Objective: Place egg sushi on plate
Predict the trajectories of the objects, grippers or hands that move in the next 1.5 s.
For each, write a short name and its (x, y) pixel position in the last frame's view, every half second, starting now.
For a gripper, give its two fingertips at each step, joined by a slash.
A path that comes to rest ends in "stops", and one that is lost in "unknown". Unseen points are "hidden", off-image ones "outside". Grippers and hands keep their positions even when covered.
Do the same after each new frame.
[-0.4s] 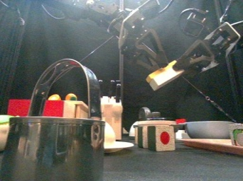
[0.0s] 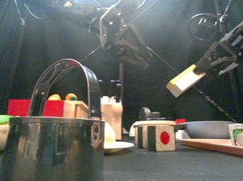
yellow and white egg sushi: (186, 80) (206, 111) (211, 124) (215, 132)
left gripper: (151, 57)/(147, 68) (126, 61)/(126, 71) (119, 61)/(118, 72) (114, 61)/(114, 72)
right gripper: (195, 72)/(192, 73) (214, 101)/(207, 98) (226, 120)/(216, 117) (233, 131)/(221, 128)

